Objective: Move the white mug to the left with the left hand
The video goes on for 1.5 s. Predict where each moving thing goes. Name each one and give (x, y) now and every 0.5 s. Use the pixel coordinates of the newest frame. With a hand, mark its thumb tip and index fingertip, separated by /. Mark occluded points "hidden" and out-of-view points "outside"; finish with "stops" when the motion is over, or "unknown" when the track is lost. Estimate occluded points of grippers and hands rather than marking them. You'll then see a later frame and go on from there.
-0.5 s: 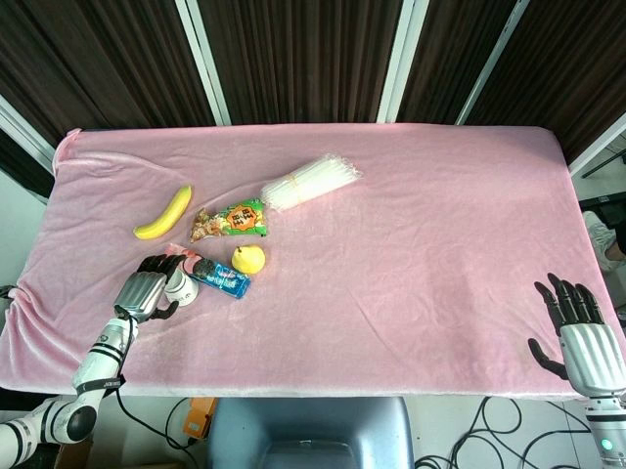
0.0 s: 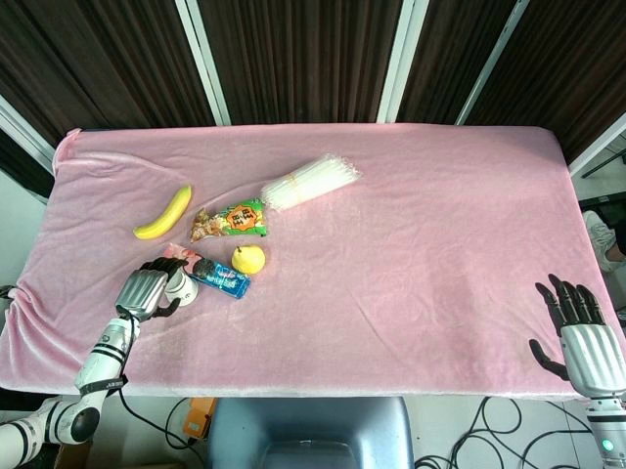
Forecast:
white mug: (180, 287) (179, 286) (138, 291) (121, 298)
left robot hand: (179, 299)/(187, 263) (178, 295)/(183, 271) (138, 299)/(140, 274) (122, 306)/(122, 269)

